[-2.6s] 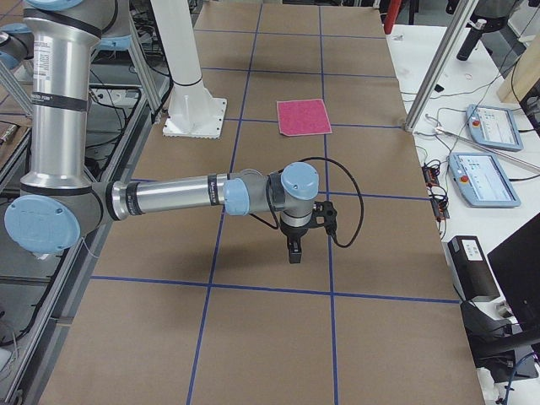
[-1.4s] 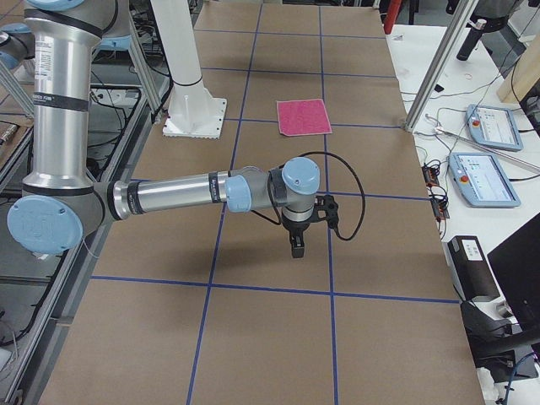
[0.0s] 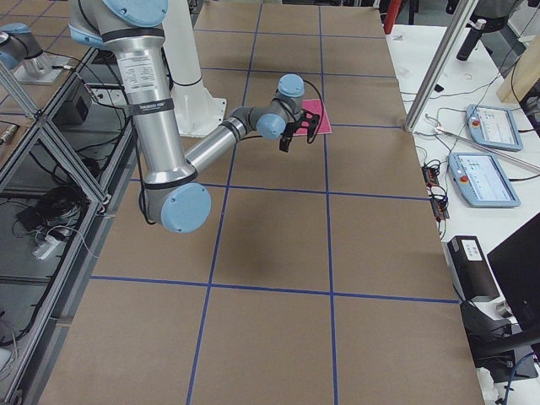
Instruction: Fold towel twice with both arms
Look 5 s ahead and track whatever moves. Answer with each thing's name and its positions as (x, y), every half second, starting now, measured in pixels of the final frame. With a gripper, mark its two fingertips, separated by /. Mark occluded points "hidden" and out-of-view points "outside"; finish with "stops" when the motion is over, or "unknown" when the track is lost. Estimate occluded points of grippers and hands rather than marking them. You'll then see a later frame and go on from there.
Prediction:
robot's left gripper: outside outside/(290, 0) outside/(293, 1) (298, 8)/(299, 12) (298, 11)/(299, 15) (298, 11)/(299, 15) (298, 11)/(299, 15) (298, 11)/(299, 15) (298, 11)/(299, 16) (302, 20)/(305, 25) (303, 42)/(308, 47)
robot's right gripper: (293, 134)/(286, 151) (285, 115)/(276, 130) (288, 116)/(279, 128) (289, 122)/(282, 132) (287, 127)/(281, 134) (285, 129)/(281, 134) (284, 131)/(282, 133) (284, 132)/(283, 134) (284, 133)/(283, 133) (283, 133)/(282, 133) (278, 133)/(278, 133)

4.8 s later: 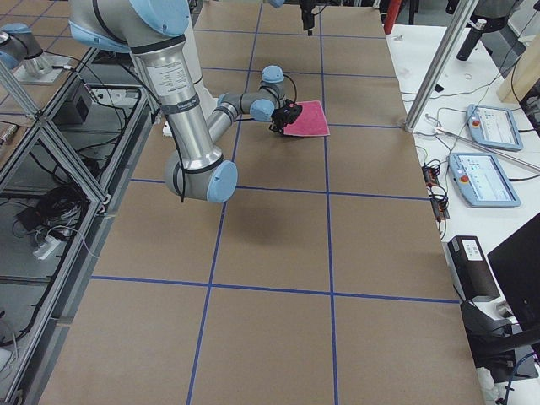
pink and grey towel: (302, 118) (297, 122) (295, 123) stops
robot's left gripper: (303, 33)/(308, 38) (301, 53)/(307, 58) (286, 77)/(293, 82) (275, 90)/(282, 96) (269, 97)/(274, 102) (266, 100)/(271, 105) (266, 102)/(270, 106) (267, 104)/(271, 108) stops
robot's right gripper: (281, 133)/(281, 133) (273, 132)/(273, 132) (268, 131)/(268, 131) stops

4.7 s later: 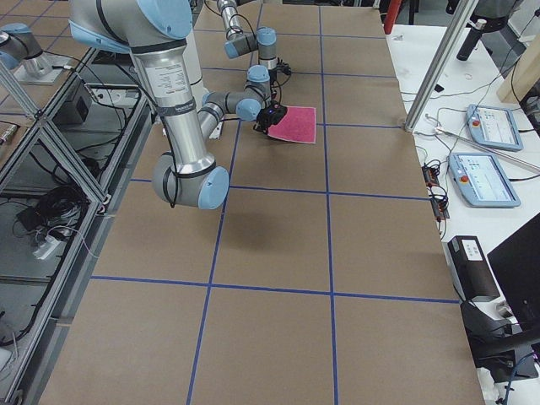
robot's left gripper: (269, 106)/(269, 106) (269, 105)/(269, 105) (267, 103)/(267, 103) (267, 102)/(267, 102) (277, 98)/(277, 98) (288, 98)/(288, 98) (296, 99)/(296, 99) (300, 101)/(300, 101) stops
robot's right gripper: (266, 133)/(266, 133) (266, 133)/(266, 134) (265, 133)/(265, 133) (267, 132)/(266, 132) (281, 131)/(281, 131) (291, 131)/(290, 131) (296, 133)/(296, 133) (300, 134)/(300, 134) (302, 134)/(302, 134) stops

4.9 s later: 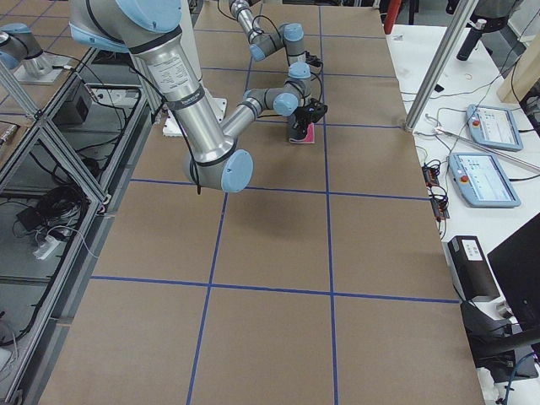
pink and grey towel: (302, 123) (302, 123) (303, 124) (303, 124) (303, 124) (303, 124) (303, 124) (303, 124) (301, 125) (293, 128) (283, 128)
robot's left gripper: (302, 102)/(302, 102) (303, 102)/(303, 102) (306, 100)/(313, 103) (307, 94)/(317, 99) (306, 93)/(317, 98) (306, 93)/(317, 98) (306, 93)/(317, 97) (306, 92)/(317, 96) (306, 92)/(316, 96) (304, 90)/(314, 93) (302, 89)/(312, 92)
robot's right gripper: (305, 134)/(305, 134) (306, 134)/(306, 134) (314, 128)/(306, 136) (314, 125)/(301, 137) (301, 130)/(288, 139) (297, 135)/(288, 141) (296, 136)/(289, 140) (292, 138)/(292, 138) (292, 136)/(292, 136) (275, 130)/(275, 130) (256, 124)/(256, 125)

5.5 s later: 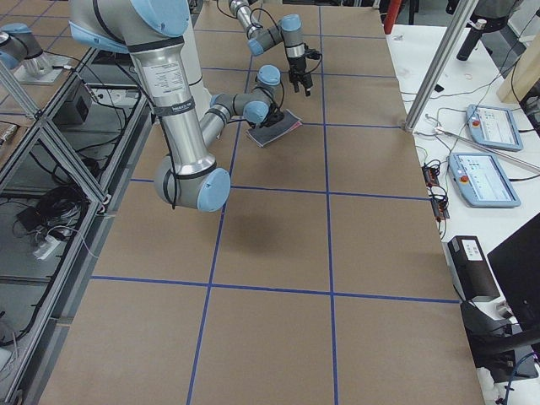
robot's left gripper: (296, 93)/(307, 96) (287, 98)/(296, 102) (282, 103)/(289, 107) (283, 106)/(287, 109) (282, 108)/(287, 111) (283, 109)/(287, 111) stops
robot's right gripper: (261, 123)/(254, 127) (283, 120)/(268, 130) (290, 125)/(275, 136) stops

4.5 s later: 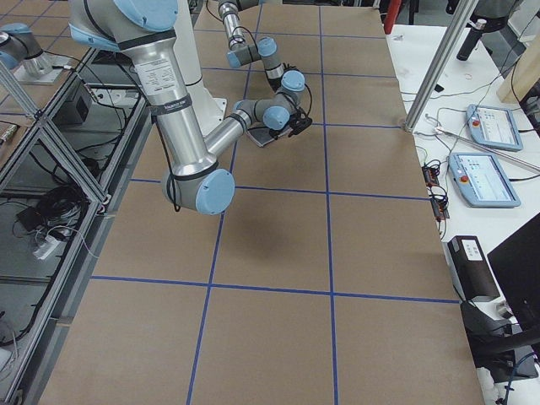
pink and grey towel: (274, 128) (275, 128) (276, 127) (283, 127) (290, 126) (294, 126) (297, 127) stops
robot's left gripper: (286, 110)/(289, 113) (287, 111)/(289, 113) (290, 111)/(290, 111) (298, 110)/(298, 110) (312, 115)/(312, 115) (322, 119)/(322, 119) (323, 117)/(327, 119) (314, 102)/(321, 106) (302, 85)/(309, 88) (297, 78)/(304, 79) (289, 84)/(296, 86)
robot's right gripper: (291, 127)/(276, 138) (291, 128)/(276, 138) (291, 128)/(276, 138) (291, 128)/(276, 139) (297, 129)/(282, 140) (301, 130)/(285, 141) (301, 130)/(286, 141) (298, 126)/(284, 138) (292, 120)/(277, 131) stops

